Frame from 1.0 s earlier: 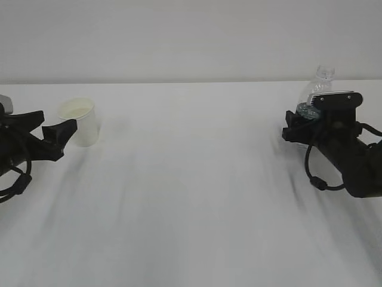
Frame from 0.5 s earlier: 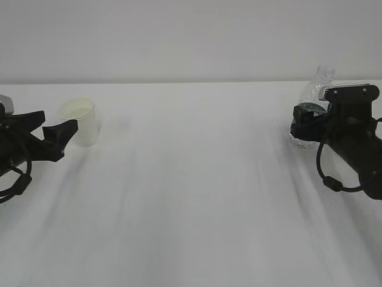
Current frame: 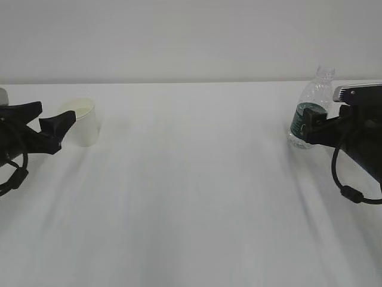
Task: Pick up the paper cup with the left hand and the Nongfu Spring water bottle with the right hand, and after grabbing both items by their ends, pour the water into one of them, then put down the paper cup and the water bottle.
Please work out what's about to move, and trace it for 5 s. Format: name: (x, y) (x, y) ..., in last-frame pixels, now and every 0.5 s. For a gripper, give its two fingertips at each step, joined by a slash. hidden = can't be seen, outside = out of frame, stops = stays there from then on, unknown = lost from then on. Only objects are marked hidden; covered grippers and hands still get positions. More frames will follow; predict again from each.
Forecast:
robot's left gripper: (43, 106)/(71, 114) (32, 90)/(61, 99) (3, 51)/(36, 60) outside outside outside stops
robot's right gripper: (307, 116)/(339, 112) (313, 114)/(346, 110) (324, 99)/(359, 95) (348, 71)/outside outside outside outside outside outside stops

